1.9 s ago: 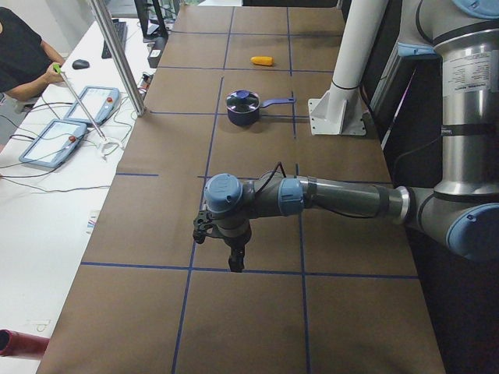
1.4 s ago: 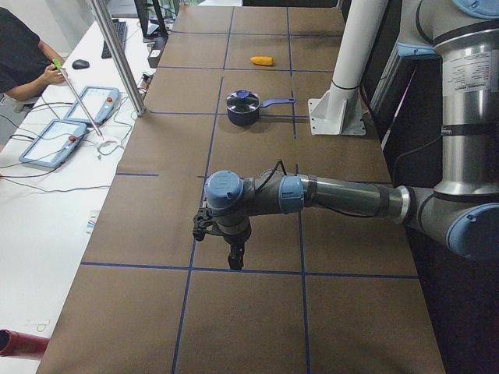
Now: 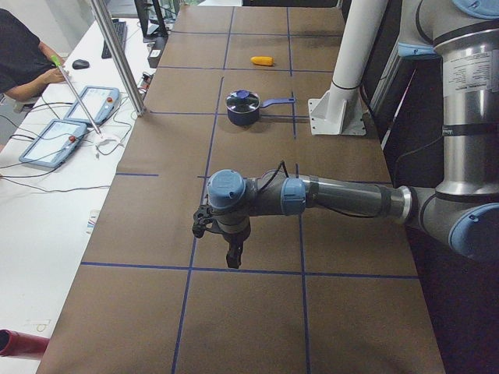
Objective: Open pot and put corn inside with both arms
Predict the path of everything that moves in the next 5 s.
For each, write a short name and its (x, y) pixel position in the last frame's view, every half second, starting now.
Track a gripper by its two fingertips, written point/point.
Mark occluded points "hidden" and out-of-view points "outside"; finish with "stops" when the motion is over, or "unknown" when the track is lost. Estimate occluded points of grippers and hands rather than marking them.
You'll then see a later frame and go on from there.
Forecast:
glass lid with blue knob: (242, 100) hidden hidden hidden (242, 100) (242, 100) (242, 100) (242, 100) (242, 100) (243, 92) (242, 111)
robot's left gripper: (237, 259)/(243, 232) (231, 235)/(240, 210) (236, 187)/(241, 165) (246, 130)/(247, 112) (246, 101)/(246, 88) (240, 100)/(242, 88) (240, 100)/(241, 88) (241, 102)/(243, 91) (241, 102)/(243, 94) (242, 94)/(243, 86) (240, 109)/(244, 101)

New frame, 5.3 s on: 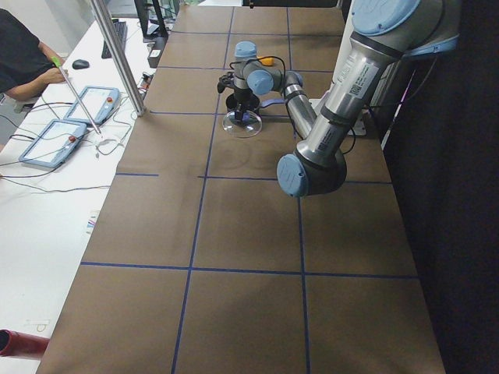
glass lid with blue knob: (242, 123) (242, 142) (245, 153) (246, 156) stops
yellow corn cob: (262, 61) (262, 61) (262, 61) (262, 61) (262, 61) (262, 61) (262, 61) (262, 61) (259, 62) (255, 65) (249, 78)
robot's left gripper: (240, 124)/(244, 116) (239, 146)/(243, 138) (243, 154)/(246, 145) (244, 157)/(247, 148) (239, 154)/(243, 140) (242, 165)/(244, 148) (244, 171)/(246, 153) stops
robot's right gripper: (252, 10)/(250, 4) (252, 10)/(250, 5) (252, 11)/(250, 5) (252, 11)/(250, 6) (251, 18)/(250, 13) (250, 36)/(252, 31) (257, 54)/(260, 48) (262, 62)/(264, 55) (262, 64)/(263, 61) (255, 69)/(256, 66) (244, 83)/(246, 80)

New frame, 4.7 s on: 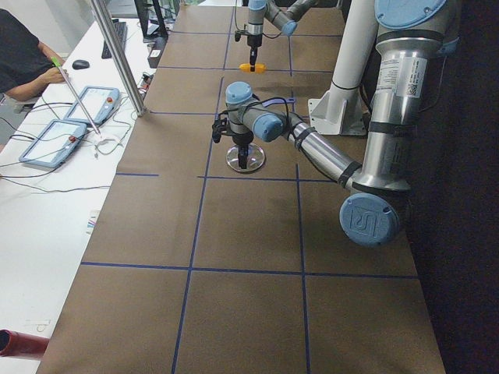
yellow corn cob: (252, 68) (247, 86) hidden hidden (244, 109) stops
robot's left gripper: (244, 168)/(246, 151) (245, 169)/(246, 151) (245, 168)/(246, 150) (245, 168)/(246, 150) (243, 186)/(247, 167) (229, 224)/(238, 203) (223, 258)/(232, 232) (227, 259)/(234, 232) (233, 252)/(238, 225) (239, 255)/(244, 227) (244, 248)/(250, 220)
robot's right gripper: (251, 74)/(252, 71) (241, 91)/(243, 88) (244, 104)/(246, 101) (243, 105)/(246, 99) (242, 70)/(247, 65) (243, 34)/(245, 29) (252, 11)/(250, 6) (256, 8)/(253, 3) stops

